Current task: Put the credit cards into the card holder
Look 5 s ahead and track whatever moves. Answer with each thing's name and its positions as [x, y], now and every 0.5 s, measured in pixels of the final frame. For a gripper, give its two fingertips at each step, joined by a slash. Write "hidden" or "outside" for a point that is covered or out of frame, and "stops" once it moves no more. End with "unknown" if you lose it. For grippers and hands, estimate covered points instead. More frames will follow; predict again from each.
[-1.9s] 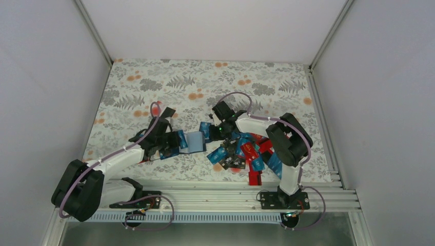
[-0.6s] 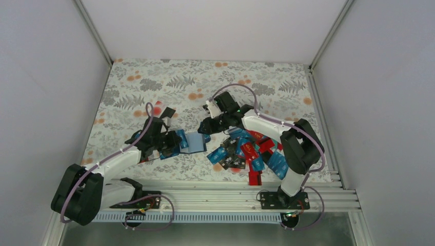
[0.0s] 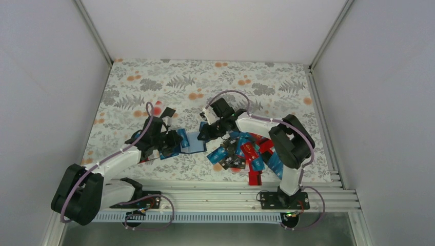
blue credit card: [182, 138] [182, 139] [182, 139] [183, 140] [183, 141] [183, 143] [184, 145] [185, 144] [187, 144] [189, 143] [190, 142]
robot's left gripper: [181, 138]/[182, 138] [181, 138]/[182, 138] [181, 140]/[182, 140] [180, 140]/[181, 140] [182, 141]/[182, 141] [182, 143]/[182, 143] [182, 146]/[182, 146] [185, 145]/[185, 145] [186, 144]/[186, 144] [188, 143]/[188, 143] [189, 142]/[190, 142]

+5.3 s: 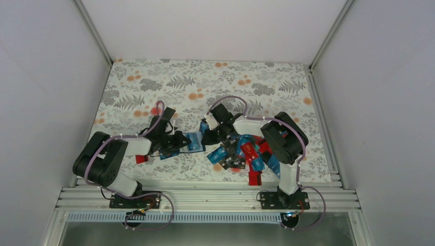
blue credit card: [191, 142] [192, 141] [194, 141] [194, 140] [193, 140] [193, 140] [193, 140] [194, 139] [195, 139] [197, 138] [199, 137]
robot's left gripper: [190, 142]/[190, 142] [191, 142]/[191, 142] [192, 141]/[192, 141] [192, 140]/[194, 140] [187, 140]/[194, 139] [187, 139]/[196, 138] [188, 138]/[199, 138] [189, 138]/[200, 140] [191, 138]/[199, 140] [189, 135]/[203, 138] [188, 137]/[193, 137]

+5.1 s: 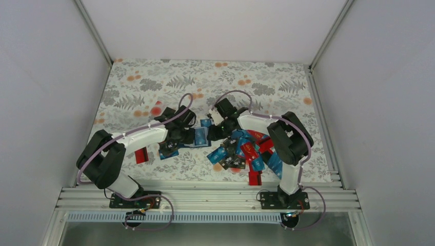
robot's left gripper: [187, 138]/[191, 138] [187, 140]/[188, 140] [190, 137]/[190, 137] [192, 137]/[192, 137] [193, 138]/[194, 138] [194, 137]/[195, 137] [195, 137]/[195, 137] [195, 137]/[195, 137] [192, 136]/[192, 136] [186, 131]/[186, 131] [177, 134]/[178, 134]
robot's right gripper: [208, 138]/[211, 137] [204, 137]/[207, 137] [205, 136]/[209, 136] [206, 135]/[210, 135] [207, 135]/[210, 135] [206, 135]/[209, 135] [206, 135]/[209, 136] [204, 134]/[207, 134] [201, 131]/[204, 131] [198, 132]/[201, 132] [182, 132]/[188, 132]

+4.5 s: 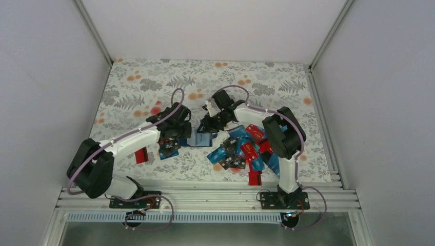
robot's left gripper: [186, 131]/[186, 131] [177, 134]/[178, 134] [174, 135]/[174, 135] [174, 132]/[175, 132] [181, 131]/[183, 131] [209, 131]/[210, 131] [240, 150]/[240, 150] [245, 158]/[245, 158] [248, 157]/[249, 157] stops
robot's right gripper: [198, 132]/[201, 132] [181, 132]/[188, 132] [176, 133]/[184, 134] [175, 133]/[184, 133] [185, 120]/[195, 119] [232, 123]/[244, 126] [255, 137]/[268, 144] [256, 154]/[268, 162] [251, 155]/[263, 162] [250, 159]/[257, 164] [251, 162]/[255, 165]

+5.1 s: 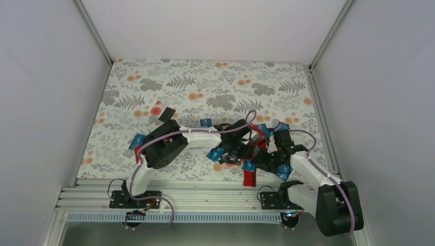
blue VIP credit card: [249, 164] [248, 163] [248, 162] [250, 158] [253, 149] [255, 135] [253, 117] [245, 99] [238, 96] [234, 97] [230, 99]
robot's left gripper: [251, 157]/[251, 157] [251, 156]/[251, 157] [250, 156]/[250, 156] [247, 153]/[247, 153] [245, 142]/[245, 142] [234, 129]/[235, 130] [217, 110]/[228, 114] [211, 96]/[218, 103] [215, 92]/[217, 101] [224, 96]/[224, 103] [225, 98]/[225, 102]
robot's right gripper: [251, 162]/[255, 165] [252, 163]/[254, 165] [253, 163]/[253, 164] [252, 158]/[253, 158] [255, 150]/[256, 151] [257, 137]/[258, 137] [257, 121]/[257, 121] [251, 103]/[251, 103] [245, 100]/[245, 99] [241, 102]/[241, 102] [239, 103]/[239, 103]

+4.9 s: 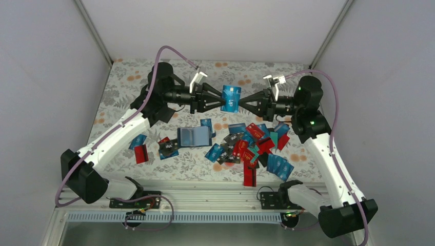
blue VIP credit card: [230, 99] [230, 99] [230, 99] [228, 99] [217, 103] [196, 120] [193, 125] [191, 129] [191, 131] stops
robot's left gripper: [225, 98]/[225, 102] [225, 97]/[225, 100] [224, 98]/[224, 100] [223, 100]/[223, 100] [211, 104]/[211, 104] [192, 122]/[193, 122] [187, 125]/[188, 125] [188, 129]/[189, 129] [190, 131]/[190, 131] stops
robot's right gripper: [239, 103]/[239, 102] [238, 104]/[238, 103] [238, 103]/[238, 103] [237, 103]/[237, 100] [233, 99]/[238, 94] [221, 108]/[227, 106] [205, 124]/[212, 123] [201, 133]/[207, 134] [205, 135]/[208, 135] [209, 138]/[210, 138] [209, 138]/[210, 138]

